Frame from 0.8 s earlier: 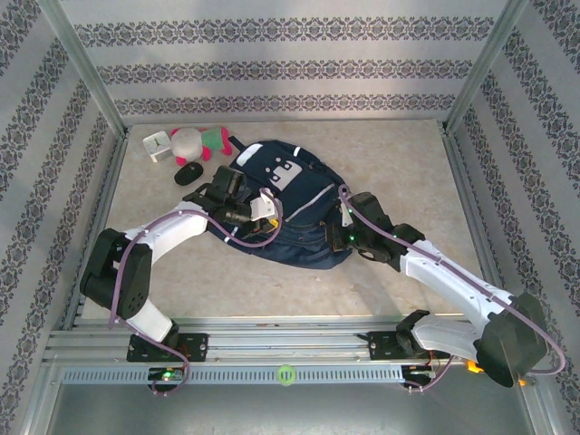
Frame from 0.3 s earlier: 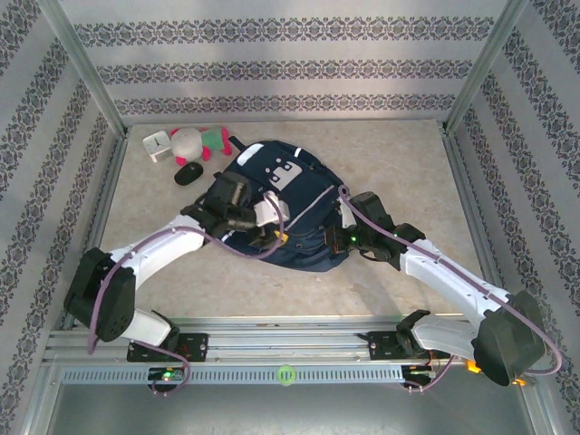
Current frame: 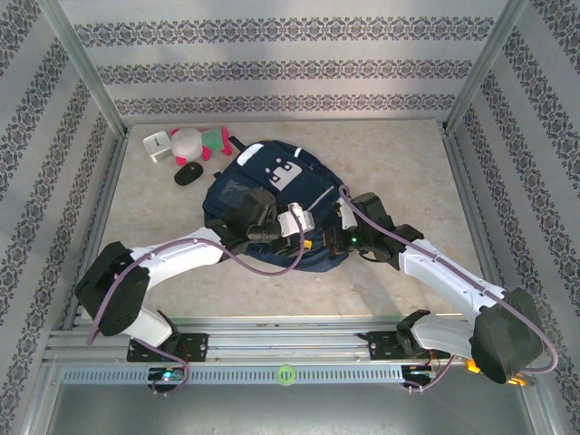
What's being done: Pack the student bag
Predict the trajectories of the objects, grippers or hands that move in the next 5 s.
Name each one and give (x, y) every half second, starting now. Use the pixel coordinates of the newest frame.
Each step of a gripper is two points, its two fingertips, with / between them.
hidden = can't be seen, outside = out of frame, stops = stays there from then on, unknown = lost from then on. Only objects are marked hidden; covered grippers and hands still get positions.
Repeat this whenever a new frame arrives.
navy blue backpack: (278, 208) (278, 208) (276, 209) (274, 214) (272, 218) (270, 222) (268, 225) stops
robot's left gripper: (304, 219)/(309, 242) (307, 232)/(308, 234) (304, 236)/(304, 237) (299, 235)/(299, 236) (277, 242)/(278, 251) (304, 230)/(312, 252) (310, 237)/(310, 238) (286, 248)/(286, 249) (284, 255)/(284, 256) (260, 223)/(276, 239) (225, 258)/(250, 251)
robot's right gripper: (326, 238)/(326, 238) (327, 237)/(327, 237) (320, 240)/(326, 239) (324, 235)/(324, 235) (328, 234)/(328, 234) (327, 238)/(327, 238) (333, 236)/(333, 236) (327, 234)/(327, 234) (321, 237)/(321, 237) (328, 213)/(345, 213) (307, 232)/(326, 232)

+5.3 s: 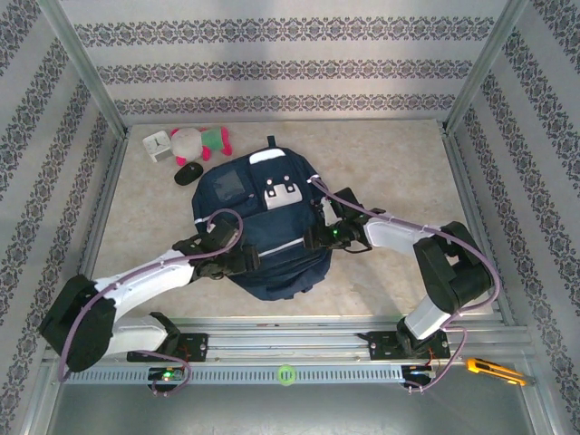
navy blue backpack: (265, 222) (268, 222) (272, 222) (280, 220) (291, 218) (302, 215) stops
robot's left gripper: (228, 266)/(252, 261) (218, 247)/(247, 239) (205, 231)/(224, 221) (237, 210)/(253, 204) (227, 194)/(255, 187) (172, 216)/(207, 216) (173, 212)/(205, 214) (164, 203)/(196, 201) stops
robot's right gripper: (308, 243)/(321, 243) (315, 228)/(334, 229) (312, 206)/(325, 209) (336, 216)/(347, 220) (355, 202)/(374, 209) (383, 205)/(414, 208) (379, 199)/(409, 200) (371, 205)/(401, 205) (373, 197)/(403, 196) stops

